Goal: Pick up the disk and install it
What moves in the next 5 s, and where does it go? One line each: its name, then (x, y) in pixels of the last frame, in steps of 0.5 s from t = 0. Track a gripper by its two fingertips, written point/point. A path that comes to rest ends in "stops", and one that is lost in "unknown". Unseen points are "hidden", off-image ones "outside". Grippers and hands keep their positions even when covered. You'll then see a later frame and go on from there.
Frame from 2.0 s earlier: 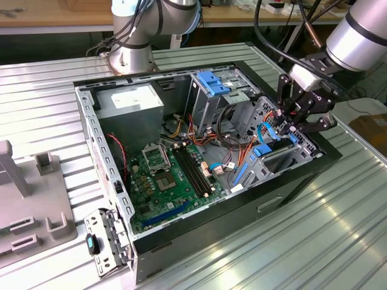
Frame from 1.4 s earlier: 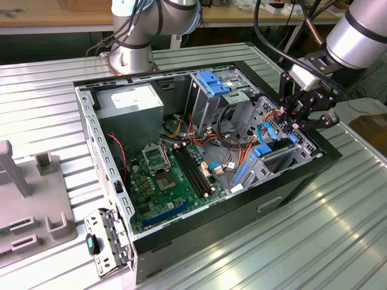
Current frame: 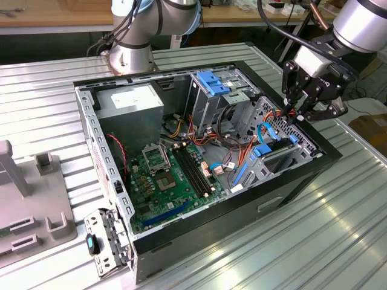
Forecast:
gripper: (287, 115)/(293, 122) (287, 115)/(294, 122) (287, 115)/(294, 123) (287, 116)/(294, 123) (287, 116)/(294, 123) (288, 116)/(294, 123) (288, 116)/(294, 123) (287, 114)/(294, 121) (288, 113)/(294, 120) (287, 111)/(294, 117) (287, 107)/(294, 114)

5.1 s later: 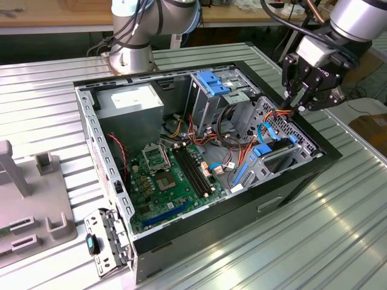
gripper: (287, 107)/(294, 113) (288, 103)/(295, 110) (290, 101)/(297, 108) (292, 102)/(299, 107) (292, 102)/(299, 108) (292, 102)/(300, 107) (291, 102)/(299, 107) (290, 102)/(298, 107) (294, 101)/(302, 106) stops

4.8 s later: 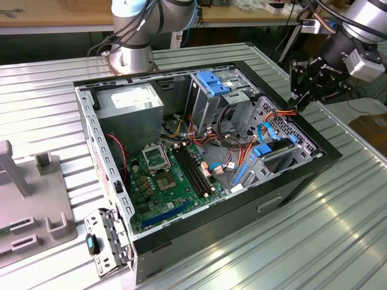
gripper: (292, 104)/(300, 107) (294, 104)/(302, 106) (294, 105)/(302, 106) (295, 105)/(303, 107) (295, 107)/(303, 108) (295, 108)/(303, 109) (295, 108)/(303, 109) (297, 108)/(301, 109) (298, 109)/(300, 109) (298, 108)/(301, 109) (301, 104)/(303, 105)

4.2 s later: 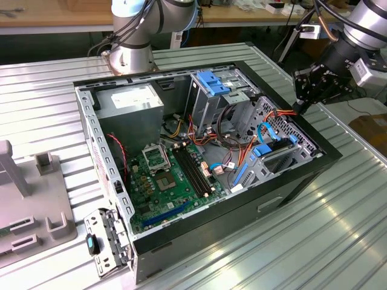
black SATA power connector with orange wires: (298, 112) (297, 112) (296, 111) (295, 111) (293, 111) (292, 111) (292, 112) (293, 113) (292, 115) (290, 116) (288, 118)
gripper: (298, 109)/(300, 109) (299, 106)/(302, 107) (300, 104)/(303, 105) (297, 105)/(300, 106) (292, 107)/(295, 107) (292, 107)/(295, 107) (293, 108)/(296, 108) (294, 108)/(297, 109) (294, 109)/(297, 110) (290, 111)/(293, 112) (289, 112)/(292, 114)

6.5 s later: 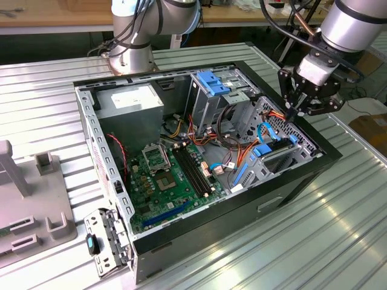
black SATA power connector with orange wires: (287, 120) (287, 120) (285, 122) (282, 123) (283, 124) (284, 125) (285, 126) (286, 130) (285, 131) (284, 132) (283, 133)
gripper: (290, 116)/(292, 118) (290, 117)/(292, 119) (289, 118)/(291, 119) (286, 119)/(288, 121) (287, 120)/(289, 122) (288, 121)/(290, 123) (289, 121)/(291, 123) (290, 125)/(292, 128) (289, 127)/(291, 129) (289, 128)/(291, 130) (287, 130)/(289, 132)

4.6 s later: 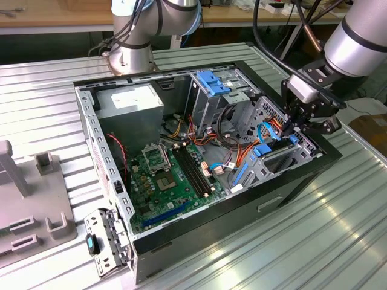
gripper: (288, 128)/(290, 130) (287, 130)/(289, 132) (287, 132)/(289, 135) (286, 132)/(287, 134) (286, 132)/(288, 135) (286, 133)/(288, 135) (286, 133)/(288, 135) (285, 133)/(287, 136) stops

